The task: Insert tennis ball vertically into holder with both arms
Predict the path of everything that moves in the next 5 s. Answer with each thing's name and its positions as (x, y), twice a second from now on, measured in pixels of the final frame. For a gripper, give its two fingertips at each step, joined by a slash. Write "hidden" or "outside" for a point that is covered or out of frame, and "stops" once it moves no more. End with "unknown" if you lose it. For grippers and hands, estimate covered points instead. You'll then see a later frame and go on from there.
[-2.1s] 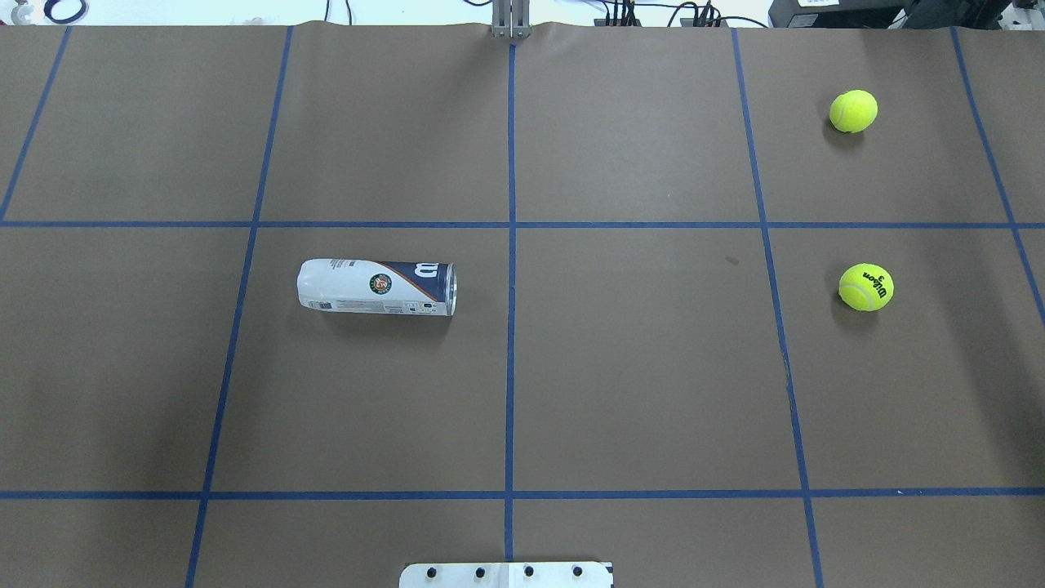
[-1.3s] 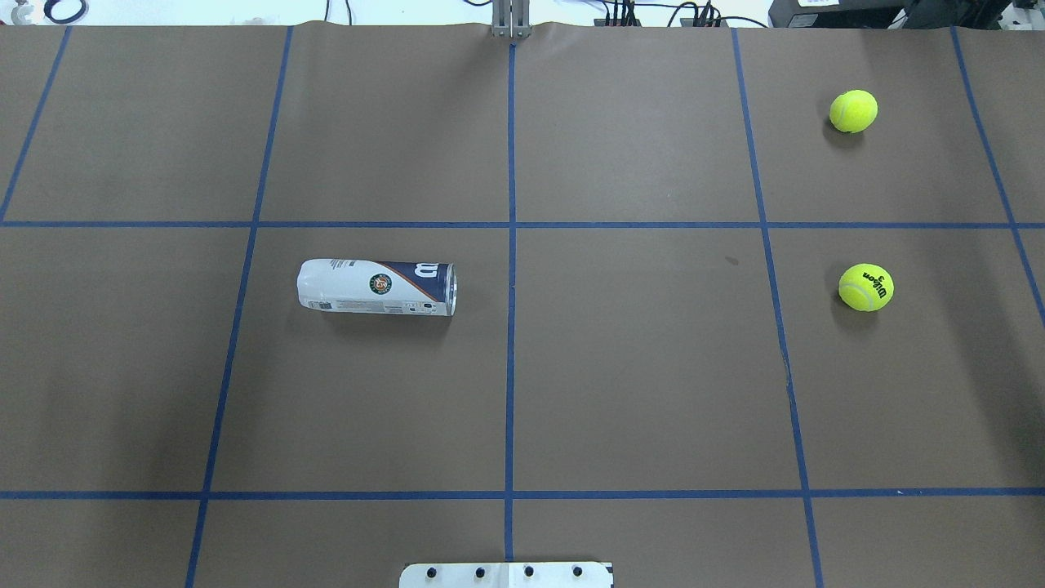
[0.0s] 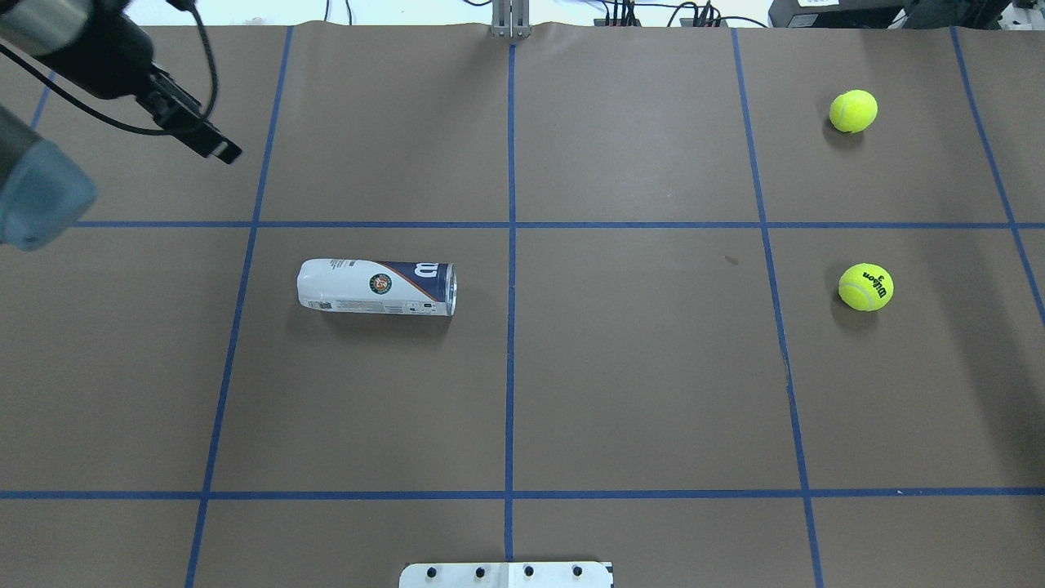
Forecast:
robot's left gripper: (201, 114)/(237, 158) (357, 169)/(379, 223) (419, 190)/(429, 247) (443, 219)/(447, 278) (453, 233)/(453, 292) (452, 235)/(449, 293) (452, 243)/(449, 301) (455, 255)/(451, 312) (452, 257)/(448, 314) (453, 263)/(449, 318) (452, 266)/(449, 314)

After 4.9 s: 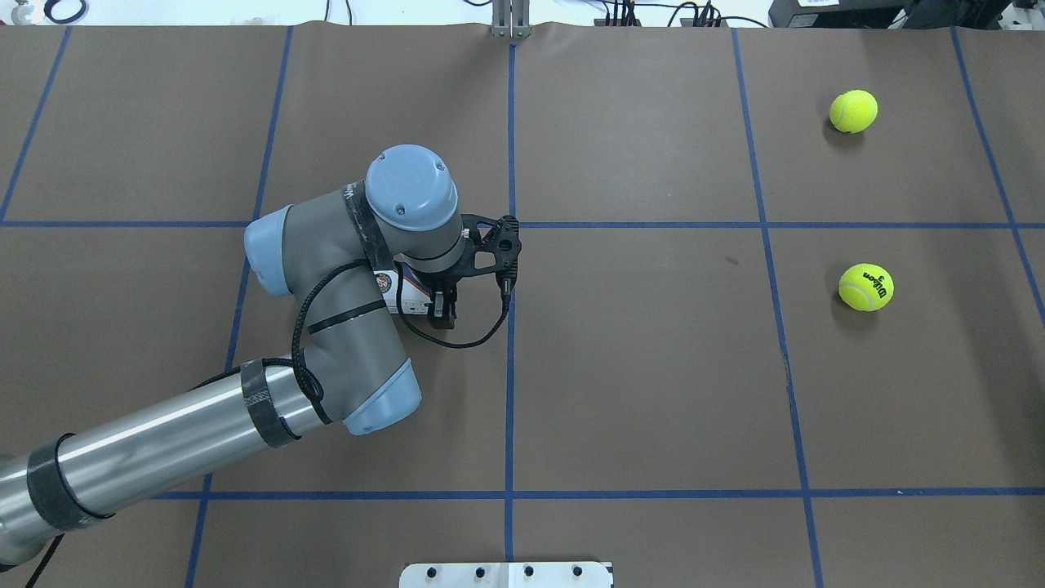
white and navy tennis ball can: (377, 287) (381, 276) (397, 253) (468, 213) (531, 175) (512, 163) (493, 162) (481, 177) (481, 185) (477, 191) (479, 198)
robot's left gripper: (452, 266)/(449, 316) (453, 255)/(451, 301) (470, 215)/(475, 264) (532, 152)/(559, 201) (541, 95)/(582, 139) (515, 84)/(557, 121) (473, 93)/(513, 127) (461, 111)/(498, 144) (460, 126)/(498, 158) (451, 135)/(488, 169) (455, 145)/(492, 179)

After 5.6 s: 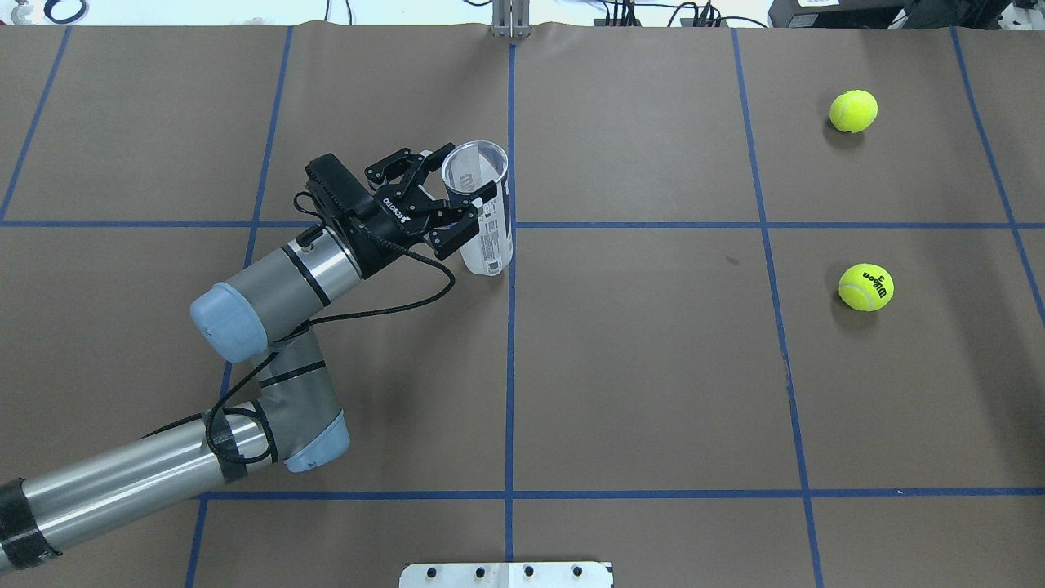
white and navy tennis ball can: (482, 207) (483, 211) (484, 215) (484, 222) (481, 234) stops
robot's left gripper: (458, 150)/(494, 184) (460, 156)/(496, 189) (461, 158)/(497, 192) (460, 159)/(499, 195) (457, 158)/(500, 198) (461, 153)/(507, 196) (469, 138)/(516, 182) (413, 130)/(455, 182) (351, 144)/(389, 196) (329, 154)/(367, 205) (321, 161)/(358, 211)
robot's right gripper: outside outside outside outside outside outside outside outside outside (1020, 207)/outside (932, 249)/(990, 250)

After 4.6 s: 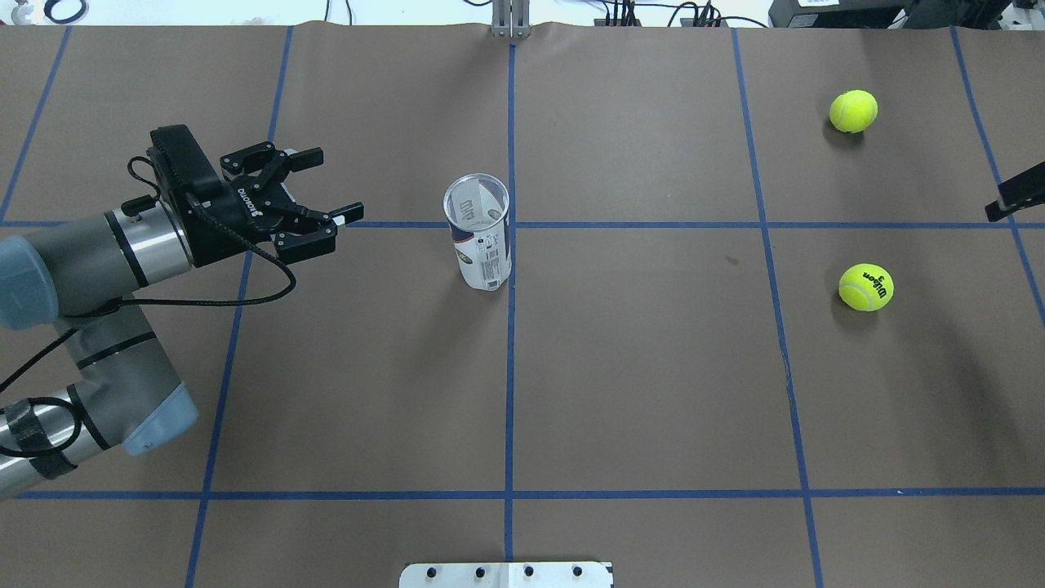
yellow Wilson tennis ball: (865, 287) (865, 287) (865, 287) (865, 287) (865, 287) (865, 287) (865, 279) (864, 260) (863, 236) (861, 207) (859, 178)
robot's left gripper: (327, 156)/(364, 206) (321, 162)/(358, 212) (319, 164)/(356, 213) (317, 167)/(354, 215) (317, 167)/(354, 216) (316, 168)/(353, 216) (315, 168)/(352, 216) (316, 170)/(354, 218) (321, 179)/(357, 226) (346, 212)/(381, 256) (375, 245)/(408, 290)
robot's right gripper: (995, 216)/outside (921, 255)/(979, 256) (881, 277)/(938, 272) (857, 286)/(913, 278) (844, 290)/(899, 281) (839, 291)/(893, 282) (836, 292)/(887, 283) (833, 281)/(871, 274) (842, 223)/(879, 221) (836, 186)/(873, 185) (834, 178)/(872, 177)

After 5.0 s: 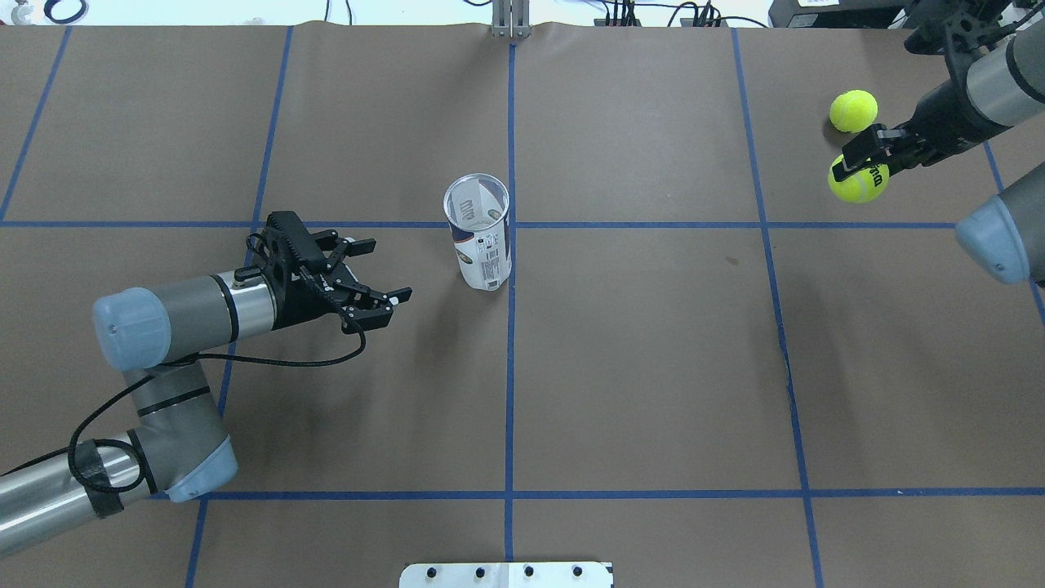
yellow Wilson tennis ball: (859, 176) (854, 171) (852, 168) (851, 168) (851, 168) (851, 168) (850, 168) (843, 167) (824, 161) (776, 151) (728, 140)
robot's left gripper: (377, 246)/(409, 290) (416, 244)/(449, 289) (439, 238)/(472, 282) (446, 237)/(479, 280) (456, 235)/(490, 278) (466, 232)/(501, 275) (464, 225)/(500, 267) stops
robot's right gripper: (834, 178)/(872, 176) (830, 172)/(867, 170) (828, 170)/(865, 169) (827, 169)/(864, 168) (827, 169)/(865, 168) (827, 169)/(864, 168) (826, 168)/(863, 167) (820, 167)/(858, 166) (805, 161)/(842, 160) (773, 135)/(810, 139) (714, 129)/(754, 138)

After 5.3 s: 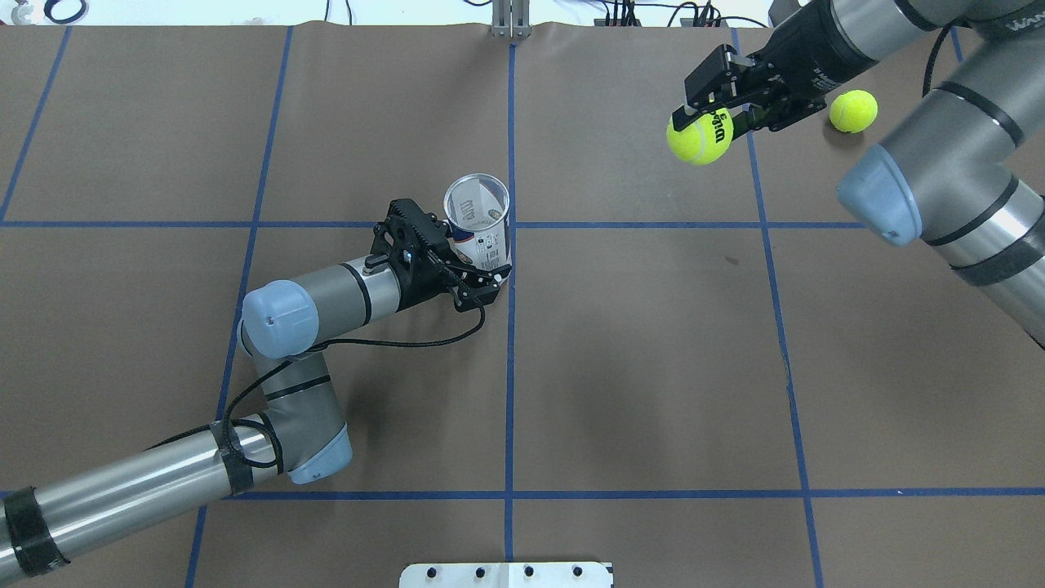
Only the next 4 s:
yellow Wilson tennis ball: (699, 134) (590, 140) (509, 146) (491, 156) (488, 162) (492, 166) (496, 169) (496, 179) (494, 192)
robot's right gripper: (672, 127)/(713, 138) (562, 126)/(608, 141) (481, 135)/(532, 150) (460, 149)/(510, 162) (461, 154)/(511, 166) (465, 158)/(514, 170) (469, 162)/(518, 173) (474, 169)/(522, 180) (456, 182)/(521, 196)

